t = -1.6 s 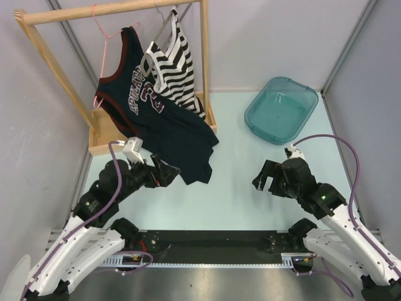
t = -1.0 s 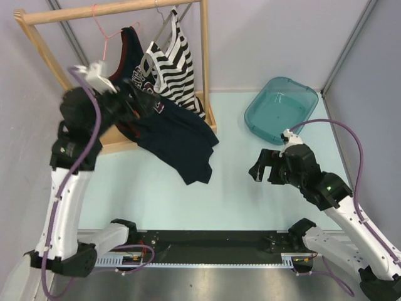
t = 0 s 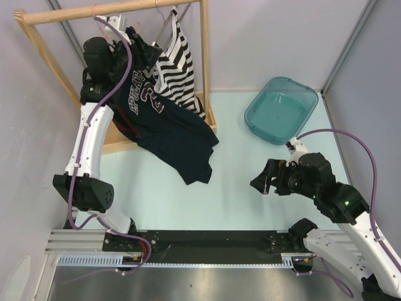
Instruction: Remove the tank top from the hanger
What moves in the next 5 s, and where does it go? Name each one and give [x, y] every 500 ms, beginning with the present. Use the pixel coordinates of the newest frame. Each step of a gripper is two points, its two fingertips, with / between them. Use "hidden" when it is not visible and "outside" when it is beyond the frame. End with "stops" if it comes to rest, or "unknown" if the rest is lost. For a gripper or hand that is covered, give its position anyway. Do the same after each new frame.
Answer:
black and white striped tank top: [175, 74] [175, 72] [175, 71] [166, 85] [187, 117] [212, 160] [213, 183] [212, 193] [212, 195] stops
grey hanger: [165, 36] [162, 33] [160, 30] [148, 61] [169, 91] [190, 124] [194, 151] [196, 163] [195, 167] [194, 168] [194, 161]
navy jersey tank top: [155, 114] [155, 115] [155, 115] [150, 117] [144, 118] stops
robot's left gripper: [151, 48]/[161, 49] [159, 50]/[159, 50] [149, 38]/[149, 38] [131, 76]/[132, 76] [130, 120]/[131, 120] [166, 144]/[166, 144] [173, 169]/[173, 169] [172, 173]/[172, 173] [171, 175]/[171, 175] [170, 177]/[170, 177] [175, 167]/[175, 167]
robot's right gripper: [251, 182]/[270, 182] [251, 182]/[270, 182] [251, 182]/[270, 182] [251, 182]/[270, 182] [251, 180]/[271, 179] [257, 172]/[276, 169] [241, 153]/[257, 150] [222, 148]/[239, 144] [232, 144]/[232, 144] [256, 153]/[256, 153] [243, 171]/[258, 171]

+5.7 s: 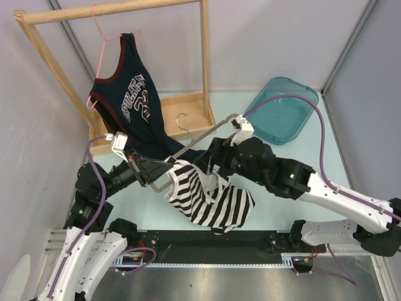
black and white striped tank top: [209, 198] [208, 197] [208, 197] [209, 197] [211, 197] [214, 197] [217, 198] stops
grey hanger: [195, 151] [191, 151] [192, 151] [193, 147] [194, 142] [208, 132] [225, 121] [233, 119] [232, 138] [221, 142] [189, 120]
robot's left gripper: [172, 163]/[172, 163] [168, 165]/[168, 165] [167, 165]/[167, 165] [169, 164]/[169, 164] [172, 164]/[172, 164] [168, 163]/[175, 168] [165, 160]/[174, 167] [170, 160]/[177, 169] [196, 174]/[202, 185] [200, 176]/[202, 177] [173, 152]/[173, 152]
robot's right gripper: [195, 161]/[213, 160] [179, 149]/[194, 150] [173, 150]/[187, 151] [178, 138]/[184, 139] [180, 135]/[184, 136] [192, 128]/[195, 128] [205, 131]/[208, 129] [212, 126]/[216, 124] [217, 135]/[219, 135] [217, 144]/[218, 145] [233, 148]/[243, 153]

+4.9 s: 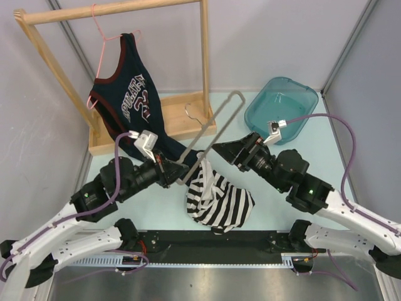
black and white striped tank top: [217, 199] [217, 199] [217, 199] [217, 199] [217, 199] [217, 199] [216, 198] [214, 196] [227, 195] [266, 148] [295, 103]
grey hanger: [209, 136] [156, 84] [170, 44] [171, 39] [169, 39] [165, 36] stops
robot's left gripper: [187, 166]/[187, 166] [141, 116]/[141, 116] [154, 71]/[154, 71] [155, 60]/[155, 60] [156, 59]/[157, 59] [141, 96]/[160, 98] [159, 159]/[171, 160] [158, 171]/[169, 173] [152, 177]/[163, 179] [150, 176]/[162, 178] [149, 173]/[161, 178]
robot's right gripper: [214, 145]/[222, 150] [275, 160]/[284, 166] [285, 167]/[296, 173] [282, 168]/[293, 174] [258, 173]/[272, 178] [227, 192]/[248, 191] [209, 208]/[230, 203] [207, 206]/[221, 203] [236, 207]/[237, 207] [268, 146]/[269, 146] [312, 64]/[313, 65]

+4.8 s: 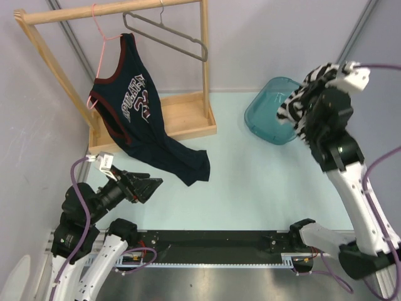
black and white striped tank top: [308, 102] [277, 105] [269, 115] stops
navy jersey tank top: [142, 118] [142, 118] [142, 118] [142, 118] [142, 118] [142, 118] [142, 118] [142, 119] [146, 113] [145, 112] [141, 128]
pink wire hanger: [112, 58] [112, 58] [112, 58] [112, 58] [112, 58] [112, 58] [111, 58] [107, 57] [106, 47] [108, 44] [111, 74]
robot's left gripper: [150, 174]/[162, 178] [148, 173]/[161, 179] [146, 173]/[159, 179] [136, 156]/[153, 158] [88, 85]/[116, 78] [73, 85]/[98, 74] [85, 93]/[105, 85] [101, 89]/[103, 88] [101, 77]/[102, 76] [96, 83]/[98, 83] [104, 101]/[105, 101]
robot's right gripper: [313, 82]/[314, 82] [287, 77]/[289, 78] [278, 97]/[296, 106] [216, 169]/[239, 166] [203, 207]/[226, 198] [213, 211]/[236, 203] [219, 208]/[240, 201] [220, 209]/[241, 202] [221, 210]/[242, 203] [222, 208]/[243, 201] [220, 204]/[241, 198]

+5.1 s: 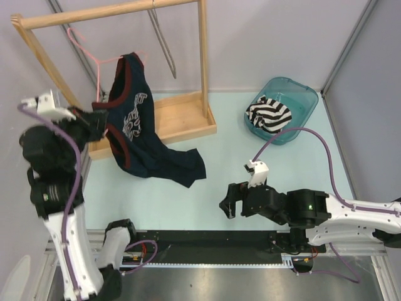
navy jersey tank top: [141, 130] [160, 149] [187, 169] [210, 179] [222, 185] [218, 189] [215, 187] stops
pink wire hanger: [111, 79] [148, 122] [198, 161] [225, 180] [234, 189] [229, 191] [230, 183] [229, 185] [229, 186] stops
robot's left gripper: [104, 111]/[105, 110] [141, 155]/[141, 155] [181, 179]/[181, 180] [201, 196]/[201, 196] [205, 201]/[205, 202] [193, 191]/[199, 198] [190, 181]/[194, 184] [199, 186]/[203, 190] [203, 189]/[206, 193] stops
robot's right gripper: [221, 204]/[242, 198] [220, 198]/[242, 192] [224, 194]/[246, 189] [231, 175]/[253, 171] [235, 175]/[250, 172] [236, 171]/[237, 171] [242, 162]/[242, 162] [240, 164]/[240, 164] stops

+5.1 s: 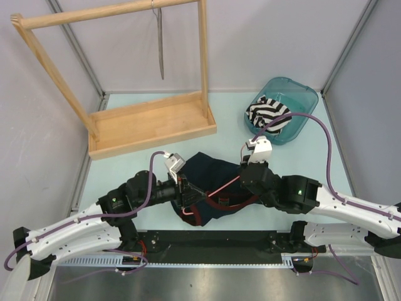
pink wire hanger: [231, 188] [231, 189] [234, 188] [247, 186] [227, 188] [227, 200] [235, 210] [226, 199] [226, 194] [220, 196] [186, 182]
robot's left gripper: [204, 192]/[206, 195] [205, 193]/[207, 195] [203, 191]/[203, 191] [188, 188]/[188, 188] [195, 192]/[195, 192] [182, 185]/[194, 193] [201, 205]/[195, 219] [215, 220]/[211, 231] [223, 227]/[220, 234] [216, 227]/[216, 227] [194, 203]/[194, 203]
robot's right gripper: [241, 168]/[242, 168] [241, 168]/[241, 168] [242, 168]/[243, 168] [265, 168]/[265, 168] [232, 164]/[232, 164] [237, 170]/[237, 170] [231, 184]/[231, 184] [221, 175]/[221, 175] [223, 171]/[223, 170] [217, 171]/[218, 170] [244, 169]/[259, 159]

